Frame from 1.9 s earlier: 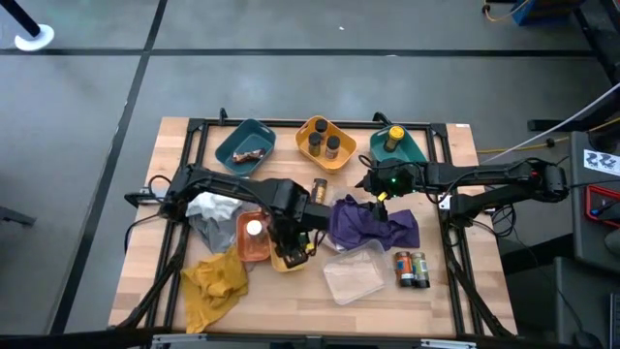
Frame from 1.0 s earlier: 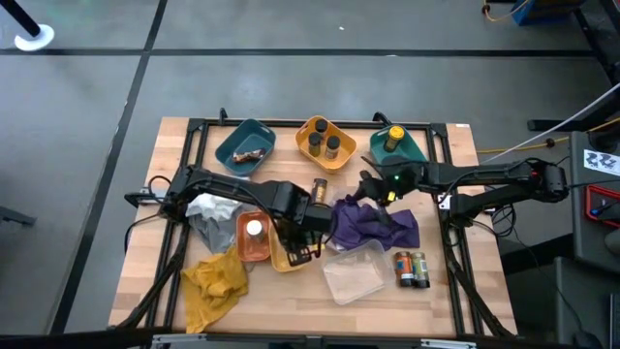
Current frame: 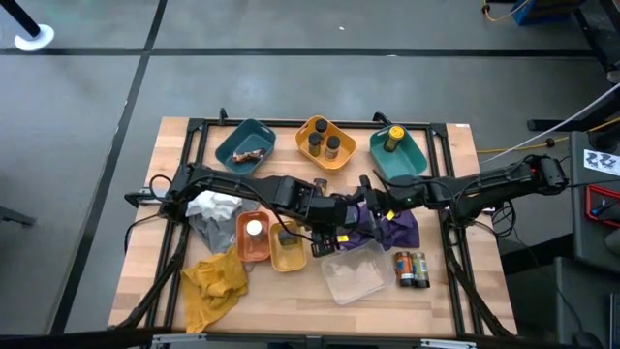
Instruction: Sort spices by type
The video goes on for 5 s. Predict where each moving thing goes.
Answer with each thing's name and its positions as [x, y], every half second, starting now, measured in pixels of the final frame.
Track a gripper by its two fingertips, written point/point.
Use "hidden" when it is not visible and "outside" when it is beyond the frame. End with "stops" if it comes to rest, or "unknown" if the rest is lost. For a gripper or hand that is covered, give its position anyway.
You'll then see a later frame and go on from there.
small dark spice tin: [351, 215] [351, 216] [353, 203] hidden hidden hidden hidden hidden hidden hidden hidden
robot's left gripper: [329, 223]/[331, 231] [329, 221]/[331, 232] [333, 207]/[334, 223] [337, 169]/[338, 185] [361, 146]/[363, 164] [360, 154]/[362, 172] [354, 167]/[354, 185] [354, 167]/[354, 185] [355, 169]/[355, 187] [356, 174]/[356, 184] [333, 184]/[334, 192]
robot's right gripper: [343, 227]/[339, 206] [343, 223]/[341, 214] [346, 209]/[345, 200] [368, 185]/[369, 175] [380, 175]/[381, 164] [379, 178]/[380, 167] [376, 184]/[377, 173] [374, 188]/[374, 176] [368, 187]/[368, 175] [367, 188]/[367, 176] [365, 194]/[366, 176]

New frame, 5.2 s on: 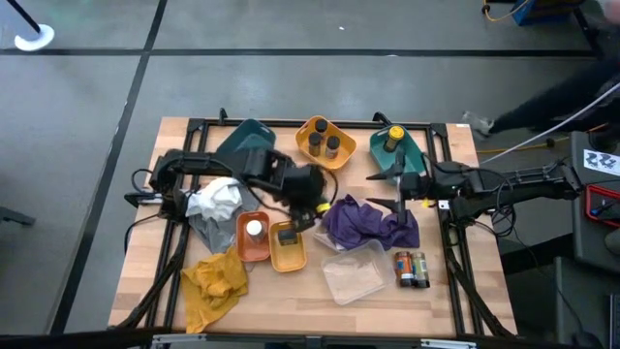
robot's left gripper: [307, 199]/[309, 207] [296, 234]/[298, 242] [291, 249]/[292, 257] [289, 251]/[290, 260] [286, 250]/[286, 260] [290, 250]/[291, 261] [293, 239]/[294, 251] [299, 187]/[302, 198] [295, 181]/[297, 190] [300, 183]/[302, 193] [301, 184]/[303, 199]
robot's right gripper: [366, 198]/[366, 179] [370, 206]/[370, 188] stops

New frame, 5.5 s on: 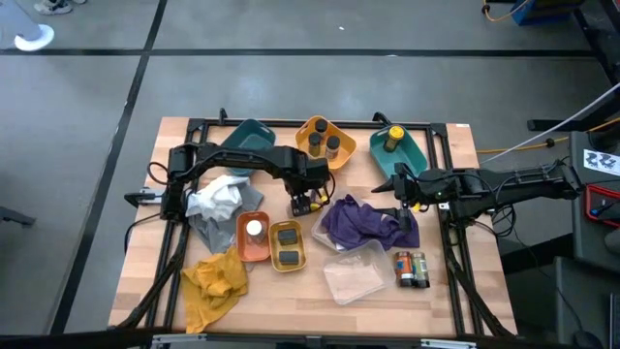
robot's left gripper: [301, 188]/[303, 202] [303, 187]/[306, 202] [303, 188]/[306, 202] [303, 192]/[306, 206] [303, 193]/[306, 204] [303, 193]/[307, 204] [303, 192]/[307, 205] [303, 195]/[306, 206] [306, 190]/[308, 199] [346, 217]/[347, 228] [346, 263]/[345, 274]

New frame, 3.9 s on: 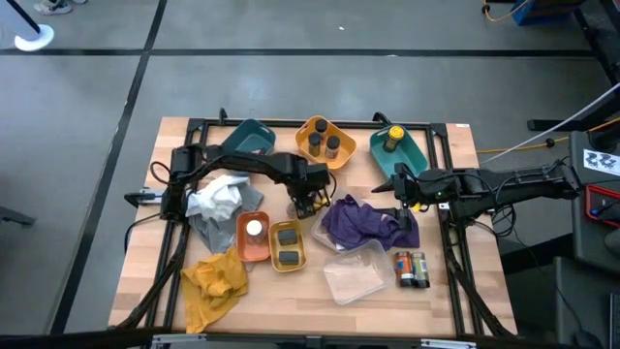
clear plastic container: [356, 272] [356, 272] [356, 272] [355, 272] [350, 271] [345, 270] [341, 269] stops
robot's left gripper: [304, 193]/[307, 202] [341, 203]/[342, 214] [346, 262]/[345, 274] [339, 261]/[338, 271] [333, 260]/[331, 271] [325, 255]/[323, 266] [327, 257]/[323, 271] [334, 255]/[329, 270] [306, 216]/[303, 231] [295, 190]/[295, 204] [288, 198]/[287, 211]

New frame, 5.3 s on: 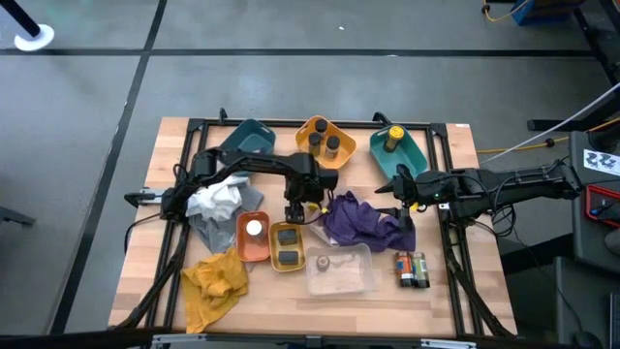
robot's left gripper: [292, 200]/[291, 213] [298, 200]/[297, 213] [296, 200]/[298, 213] [291, 204]/[294, 216] [294, 205]/[296, 214] [311, 199]/[313, 209] [321, 244]/[321, 255] [329, 273]/[330, 285] [325, 274]/[325, 286] [325, 271]/[325, 284] [328, 270]/[328, 283]

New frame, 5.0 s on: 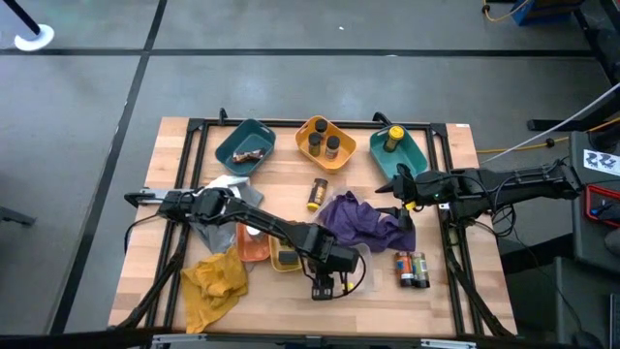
red spice bottle with black cap: [404, 269] [404, 269] [404, 269] [404, 269] [404, 269] [404, 269] [404, 269] hidden hidden [378, 236] [371, 233]
robot's left gripper: [328, 270]/[328, 283] [340, 239]/[338, 254] [345, 206]/[341, 219] [345, 193]/[341, 206] [346, 202]/[341, 215] [346, 209]/[341, 222] [346, 209]/[341, 222] [346, 209]/[341, 222] [352, 209]/[346, 222] [367, 215]/[361, 229] [370, 217]/[364, 232]
robot's right gripper: [375, 209]/[376, 192] [382, 221]/[381, 207] [394, 229]/[399, 221] [403, 251]/[412, 244] [404, 276]/[416, 269] [400, 277]/[412, 271] [399, 273]/[412, 267] [398, 274]/[407, 269] [399, 262]/[406, 256] [383, 248]/[388, 238] [373, 240]/[376, 228]

